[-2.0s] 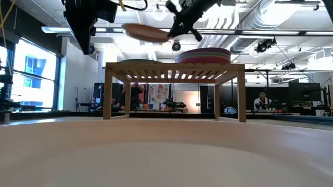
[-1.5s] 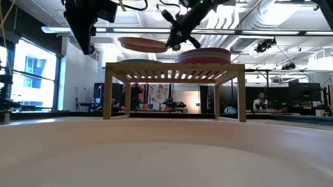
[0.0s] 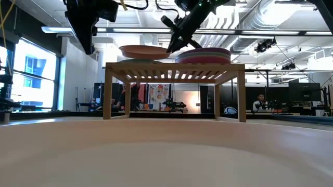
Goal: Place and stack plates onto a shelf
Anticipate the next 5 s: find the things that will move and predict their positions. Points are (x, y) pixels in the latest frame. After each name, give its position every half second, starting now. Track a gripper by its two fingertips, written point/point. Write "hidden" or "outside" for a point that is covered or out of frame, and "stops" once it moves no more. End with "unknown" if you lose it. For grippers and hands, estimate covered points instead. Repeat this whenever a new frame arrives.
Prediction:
orange plate: (145, 52) (145, 59) (141, 60) stops
robot's left gripper: (89, 54)/(89, 53) (89, 54)/(89, 53) (89, 54)/(89, 53) (72, 52)/(71, 51) (51, 41)/(47, 38) (34, 43)/(27, 40) (15, 76)/(5, 76) outside outside outside outside
robot's right gripper: (167, 53)/(167, 53) (166, 52)/(167, 52) (163, 51)/(165, 52) (156, 26)/(157, 28) outside outside outside outside stops

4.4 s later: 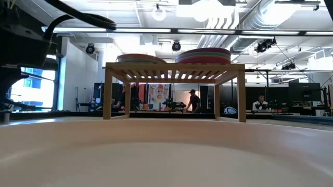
beige plate: hidden hidden (6, 93) (58, 61) (112, 38) (134, 26) (140, 24) (142, 40) (143, 48) (143, 52) (142, 52)
robot's left gripper: outside outside outside (62, 57)/(62, 57) (95, 41)/(95, 41) (114, 28)/(114, 28) (120, 28)/(120, 28) (123, 45)/(123, 45) (123, 56)/(123, 56) (125, 54)/(125, 54) (122, 59)/(122, 59)
robot's right gripper: outside outside outside outside outside outside/(183, 1) (184, 4)/(185, 5) (185, 7)/(186, 8) (185, 14)/(187, 16) stops

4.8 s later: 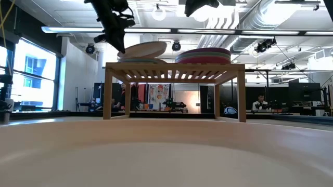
beige plate: (142, 51) (142, 54) (142, 57) (142, 58) (142, 58) (143, 59) stops
robot's left gripper: (123, 54)/(123, 54) (122, 61)/(122, 61) (121, 61)/(123, 60) (128, 57)/(131, 56) (133, 56)/(135, 54) (133, 66)/(135, 64) (134, 51)/(136, 49) (115, 31)/(116, 28) (108, 18)/(108, 14) (89, 10)/(89, 5) (73, 2)/outside
robot's right gripper: (185, 14)/(186, 15) (185, 14)/(186, 15) (185, 14)/(186, 15) (185, 14)/(186, 15) (185, 14)/(186, 15) (185, 14)/(186, 15) (183, 11)/(185, 12) (183, 0)/(184, 3) (174, 8)/(177, 13) (171, 18)/(176, 26) (177, 61)/(179, 65)

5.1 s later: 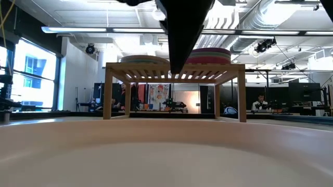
pale peach plate: (165, 158) (165, 158) (165, 158) (165, 158) (165, 158) (165, 146) (135, 97) (127, 39) (131, 29) (143, 37) (149, 45)
robot's left gripper: outside outside outside outside outside outside outside outside (83, 3)/(84, 1) stops
robot's right gripper: (175, 68)/(176, 72) (143, 73)/(143, 76) (143, 115)/(143, 114) (147, 132)/(146, 130) (156, 134)/(156, 134) (165, 114)/(165, 114) (155, 67)/(155, 67) (152, 31)/(152, 31) (158, 31)/(158, 31) (162, 37)/(162, 37) (171, 46)/(171, 46)

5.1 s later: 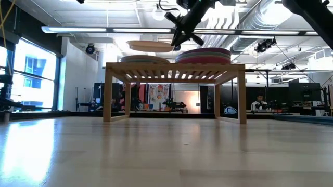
pale peach plate: (150, 46) (145, 54) (144, 55) (144, 56) stops
robot's left gripper: (84, 3)/(85, 1) (84, 3)/(85, 1) (84, 3)/(85, 1) (84, 3)/(85, 1) (84, 3)/(85, 1) (84, 3)/(85, 1) (84, 3)/(85, 1) (84, 3)/(84, 1) (82, 2)/outside outside (70, 8)/(70, 4)
robot's right gripper: (171, 47)/(171, 47) (166, 54)/(166, 54) (165, 55)/(165, 55) (166, 56)/(166, 56) (165, 55)/(168, 57) (155, 44)/(158, 48) (156, 50)/(160, 53) (154, 55)/(158, 58) (148, 36)/(152, 40) (156, 16)/(159, 21) (182, 5)/(185, 8)

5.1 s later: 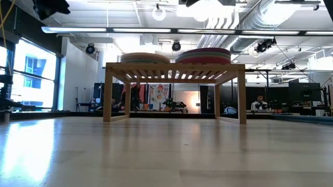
robot's left gripper: (71, 13)/(70, 8) (79, 23)/(77, 19) (79, 32)/(76, 27) (76, 51)/(74, 48) (76, 53)/(75, 52) stops
robot's right gripper: (183, 2)/(186, 6) (183, 1)/(187, 5) outside/(188, 1) outside outside outside outside outside/(257, 2) (268, 13)/(263, 20) (271, 29)/(265, 36) (269, 34)/(264, 41)

